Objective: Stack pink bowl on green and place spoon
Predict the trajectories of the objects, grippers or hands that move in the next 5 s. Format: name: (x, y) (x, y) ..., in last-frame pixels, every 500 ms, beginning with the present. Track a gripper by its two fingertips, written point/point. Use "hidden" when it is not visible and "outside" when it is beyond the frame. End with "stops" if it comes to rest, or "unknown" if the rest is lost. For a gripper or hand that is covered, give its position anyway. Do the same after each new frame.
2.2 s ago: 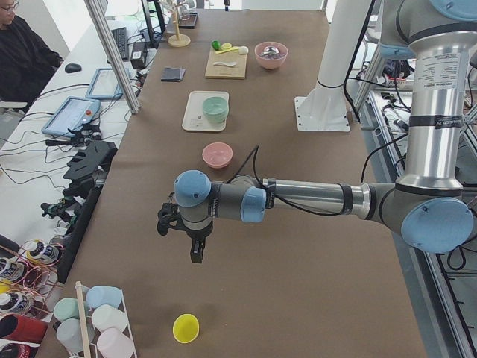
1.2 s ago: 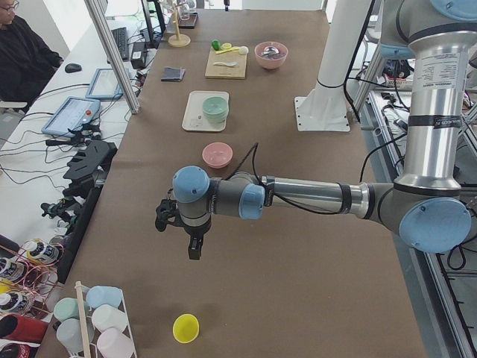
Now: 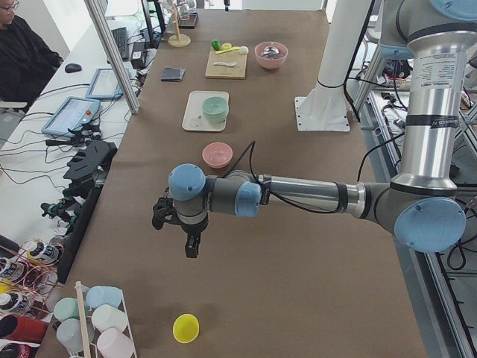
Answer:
robot's left gripper: (195, 252)/(200, 226) (195, 252)/(200, 226) (195, 253)/(201, 227) (196, 253)/(201, 227) (196, 253)/(201, 227) (195, 252)/(201, 226) (195, 252)/(201, 226) (196, 252)/(201, 226) (195, 249)/(201, 223) (194, 247)/(200, 221) (190, 242)/(198, 217)

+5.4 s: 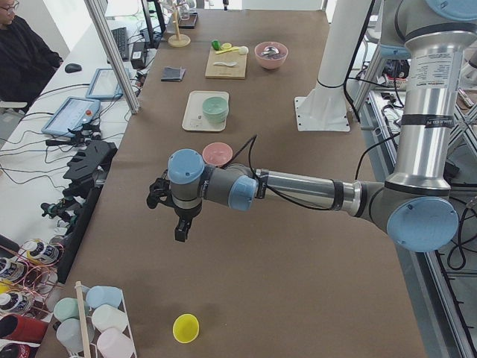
small pink bowl: (217, 155) hidden hidden hidden (217, 155) (217, 153) (217, 151) (218, 150) hidden hidden (201, 99)
robot's left gripper: (184, 236)/(193, 212) (183, 209)/(189, 186) (198, 180)/(199, 160) (209, 179)/(210, 161) (213, 172)/(214, 156) (214, 168)/(214, 162) (215, 166)/(215, 165) (216, 156)/(216, 156) (212, 148)/(212, 147) (208, 138)/(208, 137) (205, 112)/(205, 111)
robot's right gripper: (227, 11)/(229, 6) (227, 10)/(228, 5) (227, 10)/(228, 5) (227, 10)/(228, 5) (227, 10)/(229, 5) (227, 11)/(229, 6) (227, 11)/(228, 6) (226, 10)/(227, 5) (218, 18)/(219, 13) (214, 41)/(217, 34) (215, 61)/(218, 53)

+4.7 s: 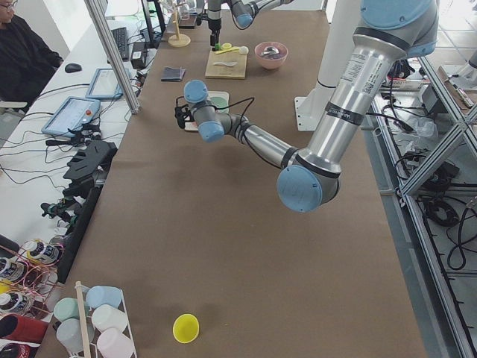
small pink bowl: hidden (201, 99) (202, 99) (202, 99) (203, 99) (207, 100) (210, 100) (212, 101) stops
robot's left gripper: (207, 129)/(207, 128) (206, 108)/(205, 107) (206, 106)/(206, 106) (206, 107)/(206, 106) (207, 107)/(206, 107) (207, 107)/(207, 106) (213, 107)/(212, 106) (215, 109)/(215, 108) stops
robot's right gripper: (214, 51)/(217, 43) (216, 63)/(218, 56) (220, 68)/(222, 60) (222, 67)/(223, 62) (223, 65)/(223, 64) (220, 62)/(220, 61) stops

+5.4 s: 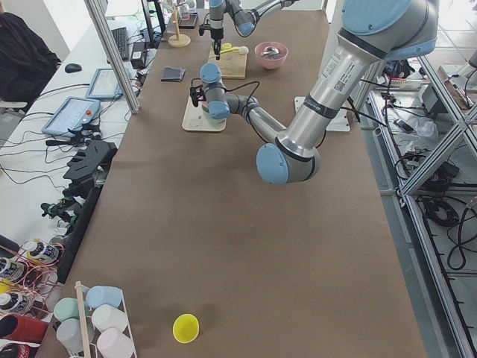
white spoon: (220, 58) (220, 58) (219, 54) (218, 50) (217, 57) (214, 71) (211, 86) (208, 99) (207, 101) stops
robot's left gripper: (216, 109)/(216, 109) (215, 114)/(214, 105) (212, 116)/(210, 99) (200, 118)/(196, 101) (193, 140)/(190, 121) (194, 150)/(191, 131) (193, 153)/(189, 134) (192, 153)/(189, 135) (192, 153)/(189, 135) (192, 150)/(189, 131) (177, 171)/(177, 150)
robot's right gripper: (218, 60)/(219, 59) (218, 60)/(219, 59) (218, 58)/(218, 57) (216, 48)/(217, 47) (216, 64)/(217, 63) (210, 86)/(211, 85) (205, 95)/(206, 94) (205, 97)/(206, 96) (203, 98)/(207, 94) (203, 91)/(208, 86) (213, 57)/(214, 48)

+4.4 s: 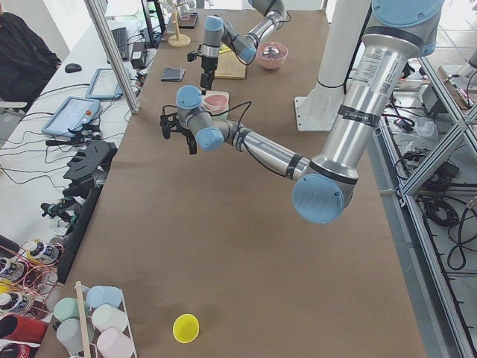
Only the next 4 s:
robot's left gripper: (192, 151)/(189, 133) (181, 163)/(180, 143) (169, 207)/(174, 185) (188, 244)/(193, 219) (200, 263)/(203, 237) (200, 263)/(202, 237) (199, 255)/(200, 228) stops
robot's right gripper: (203, 94)/(208, 89) (211, 63)/(213, 56) (218, 36)/(217, 27) (222, 15)/(222, 8) (230, 11)/(230, 5) stops

